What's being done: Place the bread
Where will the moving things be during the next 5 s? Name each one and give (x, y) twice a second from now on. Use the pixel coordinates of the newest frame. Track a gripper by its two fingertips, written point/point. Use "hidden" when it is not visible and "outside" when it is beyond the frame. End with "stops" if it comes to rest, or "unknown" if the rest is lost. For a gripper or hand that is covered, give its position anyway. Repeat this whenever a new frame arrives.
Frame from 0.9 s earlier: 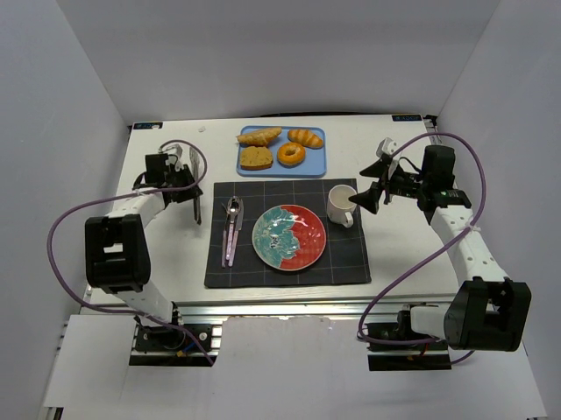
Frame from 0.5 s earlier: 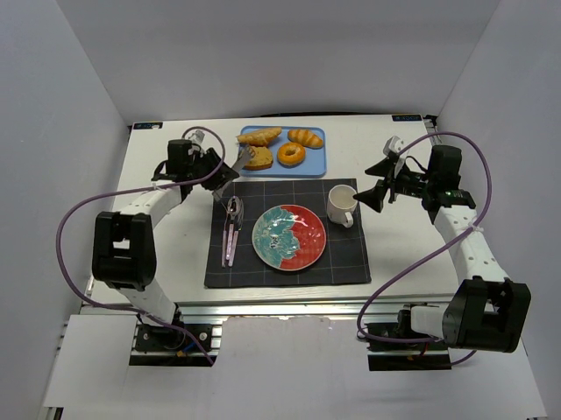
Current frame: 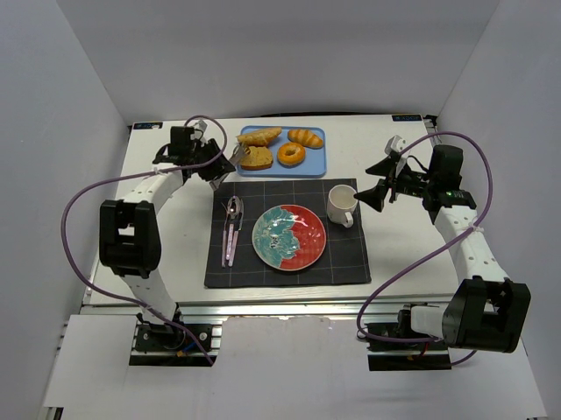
metal tongs: (229, 167) (223, 172) (226, 176) (224, 168) (231, 196) (246, 233) (246, 246) (242, 221) (254, 185) (262, 164) (264, 166)
bread slice: (256, 157) (256, 157) (255, 156) (254, 144) (266, 166) (290, 204) (292, 228) stops
robot's left gripper: (228, 173)/(235, 169) (223, 178)/(231, 175) (227, 184)/(233, 181) (227, 176)/(229, 176) (232, 205)/(233, 205) (247, 245)/(248, 244) (242, 251)/(252, 248) (246, 213)/(252, 211) (262, 166)/(269, 164) (261, 169)/(270, 166) (261, 175)/(271, 172)

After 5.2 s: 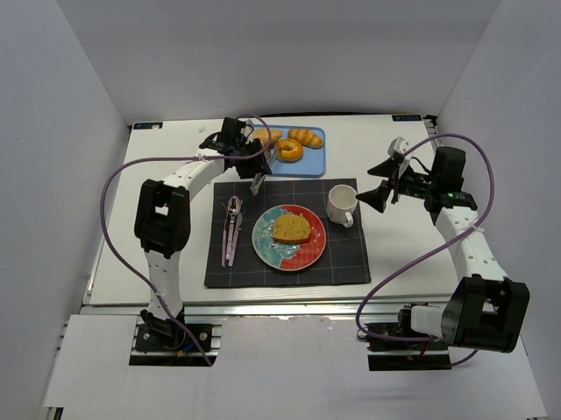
metal tongs: (265, 170) (268, 167) (272, 164) (269, 167) (253, 189) (248, 219) (247, 224) (236, 208) (193, 198) (184, 204) (191, 207)
orange bagel: (289, 150) (291, 149) (295, 149) (299, 152) (292, 169) (291, 205) (290, 215) (289, 220) stops
robot's left gripper: (261, 176)/(271, 172) (267, 172)/(276, 168) (270, 170)/(277, 167) (271, 172)/(275, 170) (252, 199)/(256, 197) (247, 243)/(251, 241) (242, 240)/(252, 236) (224, 204)/(224, 204) (182, 210)/(182, 210) (175, 215)/(195, 215) unknown

